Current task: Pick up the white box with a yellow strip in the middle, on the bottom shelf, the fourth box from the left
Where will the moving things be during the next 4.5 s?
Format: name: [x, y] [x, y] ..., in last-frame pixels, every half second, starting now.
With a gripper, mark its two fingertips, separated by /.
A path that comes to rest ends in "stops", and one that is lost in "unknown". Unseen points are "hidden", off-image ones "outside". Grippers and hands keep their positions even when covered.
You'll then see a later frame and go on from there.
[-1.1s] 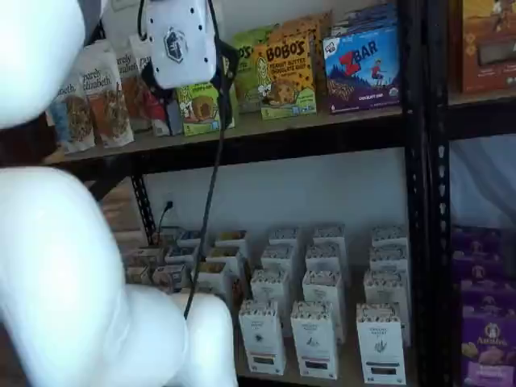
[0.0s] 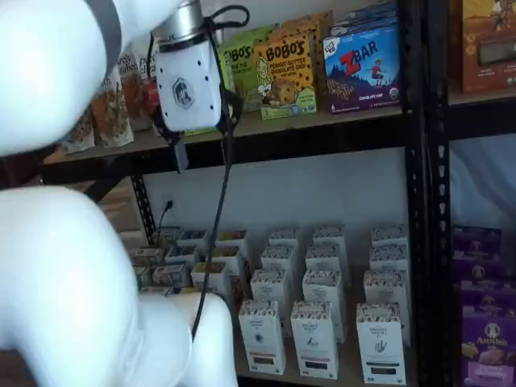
gripper: [184, 162]/[228, 158] [190, 187]/[231, 184] [196, 210]/[234, 208] [201, 232]/[237, 232] [205, 252]/[239, 252] [210, 271]/[242, 271] [219, 286]/[250, 286] [225, 295]/[255, 295] [231, 301]/[261, 301] [234, 300]/[263, 300]

